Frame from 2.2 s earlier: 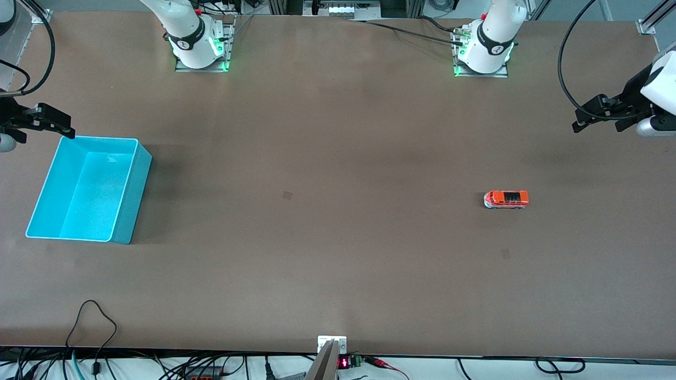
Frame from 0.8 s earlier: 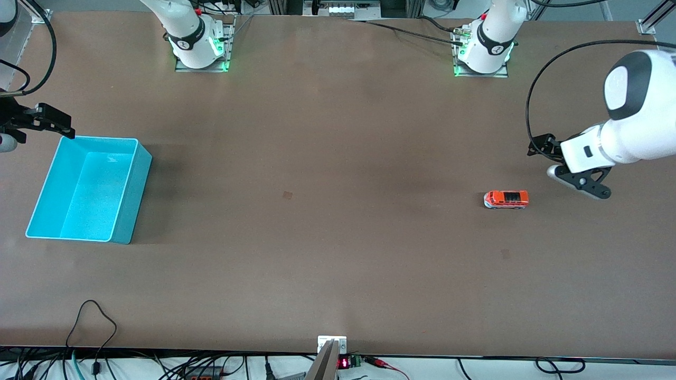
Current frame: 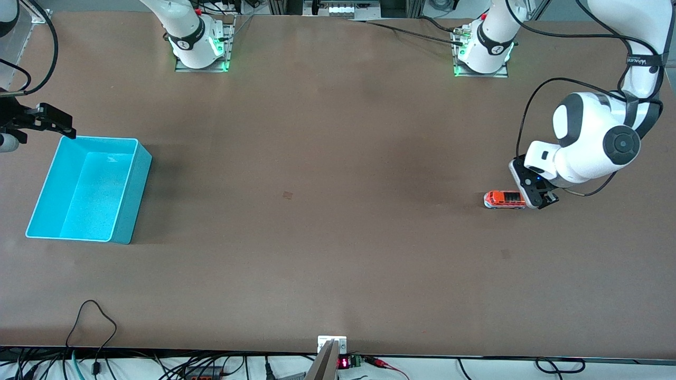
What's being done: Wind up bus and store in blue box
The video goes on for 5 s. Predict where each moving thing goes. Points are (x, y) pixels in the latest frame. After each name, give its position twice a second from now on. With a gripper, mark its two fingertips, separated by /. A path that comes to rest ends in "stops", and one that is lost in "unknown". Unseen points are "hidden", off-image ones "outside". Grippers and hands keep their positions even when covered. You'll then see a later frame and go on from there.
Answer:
orange toy bus: (506, 199) (506, 199) (506, 199) (506, 199) (506, 199) (506, 199) (509, 199) (526, 199) (554, 199) (534, 195) (492, 190)
robot's left gripper: (513, 172)/(527, 199) (510, 178)/(516, 206) (509, 185)/(512, 211) (506, 185)/(509, 211) (504, 191)/(506, 208) (504, 193)/(506, 207) (505, 193)/(507, 207) (522, 193)/(524, 207) (552, 192)/(555, 207) (570, 191)/(572, 206) (572, 183)/(572, 210)

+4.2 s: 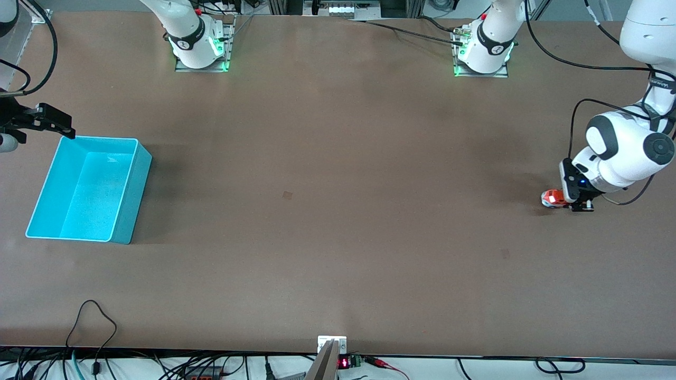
orange toy bus: (563, 198) (521, 193) (479, 188) (434, 183) (297, 171) (167, 159) stops
robot's left gripper: (561, 192)/(564, 206) (566, 188)/(567, 206) (577, 181)/(576, 208) (583, 180)/(584, 210) (580, 175)/(590, 207) (588, 183)/(609, 212) (596, 194)/(634, 214) (602, 193)/(643, 196) (588, 171)/(629, 169) (586, 163)/(627, 161) (581, 153)/(621, 151)
robot's right gripper: (27, 139)/(72, 135) (27, 139)/(72, 135) (27, 139)/(72, 135) (27, 139)/(72, 135) (27, 139)/(71, 135) (27, 139)/(71, 135) (27, 139)/(71, 135) (26, 139)/(71, 135) (46, 149)/(88, 144) (82, 153)/(118, 147) (110, 143)/(142, 134)

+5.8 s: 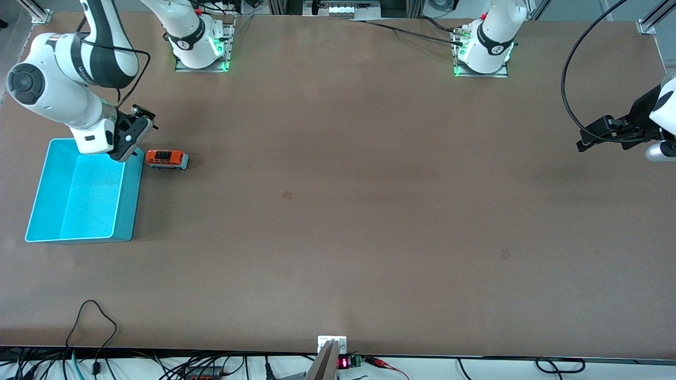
orange toy bus: (167, 159) (167, 159) (167, 159) (167, 159) (167, 159) (167, 163) (167, 168) (155, 172) (123, 174) (91, 177) (94, 172)
robot's right gripper: (134, 153)/(153, 129) (145, 162)/(157, 136) (153, 170)/(162, 145) (161, 173)/(168, 148) (162, 171)/(169, 146) (164, 169)/(170, 150) (165, 168)/(169, 155) (161, 186)/(171, 174) (123, 188)/(141, 181) (77, 181)/(96, 177) (86, 175)/(102, 173)

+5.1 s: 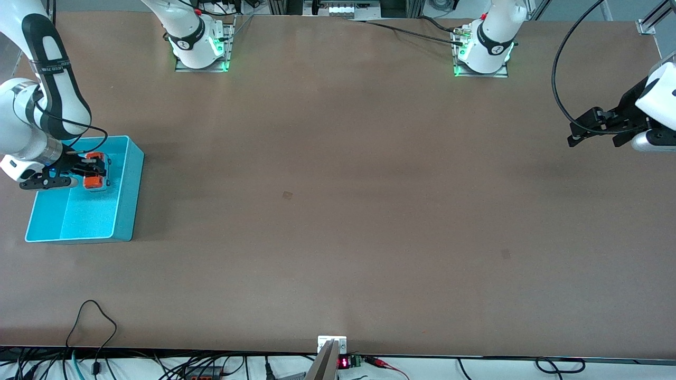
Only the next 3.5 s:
robot's right gripper: (87, 175)/(103, 173) (92, 171)/(107, 170) (84, 170)/(111, 169) (56, 175)/(87, 170) (31, 163)/(70, 153) (59, 143)/(100, 139) (65, 140)/(105, 136) (68, 140)/(109, 136)

